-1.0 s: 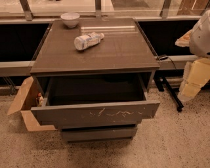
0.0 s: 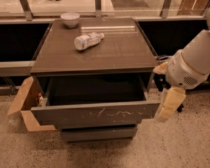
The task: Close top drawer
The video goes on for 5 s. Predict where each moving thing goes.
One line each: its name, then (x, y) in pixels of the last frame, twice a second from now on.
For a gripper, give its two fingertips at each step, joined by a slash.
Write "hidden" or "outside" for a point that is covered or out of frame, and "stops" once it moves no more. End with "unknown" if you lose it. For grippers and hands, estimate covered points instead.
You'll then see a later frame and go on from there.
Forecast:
white gripper with yellow fingers: (154, 71)/(159, 120) (144, 81)/(151, 128) (136, 94)/(142, 129) (133, 110)/(134, 120) (132, 115)/(133, 118) (130, 118)/(131, 121) (129, 121)/(130, 124) (129, 117)/(131, 120) (131, 113)/(132, 116) (131, 111)/(132, 117) (131, 106)/(132, 119)

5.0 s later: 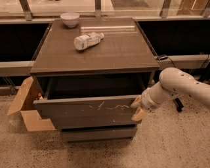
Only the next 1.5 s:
gray scratched drawer: (95, 95) (95, 92) (94, 89) (94, 89)
white gripper with yellow fingers: (131, 106)/(132, 119) (132, 98)/(136, 124) (132, 95)/(134, 119) (136, 90)/(142, 125)

